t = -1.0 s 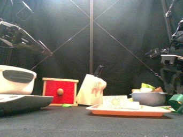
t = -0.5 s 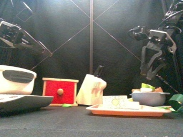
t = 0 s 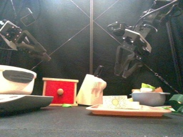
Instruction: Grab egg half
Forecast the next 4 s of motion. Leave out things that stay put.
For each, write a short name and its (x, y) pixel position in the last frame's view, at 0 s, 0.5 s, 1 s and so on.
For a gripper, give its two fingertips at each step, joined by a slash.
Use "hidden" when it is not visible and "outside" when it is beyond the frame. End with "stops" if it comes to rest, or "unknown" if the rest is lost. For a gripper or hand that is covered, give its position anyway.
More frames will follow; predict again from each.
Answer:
egg half: (146, 91) (146, 91) (146, 91) (147, 91) (146, 90) (144, 90) (144, 91) (144, 91) (141, 89)
left gripper: (49, 61)/(51, 59) (49, 61)/(51, 59) (46, 63)/(49, 61) (45, 66)/(47, 64) (44, 67)/(46, 65) (43, 68)/(45, 66) stops
right gripper: (117, 75)/(124, 78) (134, 77)/(146, 76) (139, 83)/(153, 82) (140, 91)/(154, 90) (140, 91)/(151, 90) (140, 91)/(147, 91) (138, 92)/(149, 92) (138, 92)/(148, 91) (136, 90)/(146, 90)

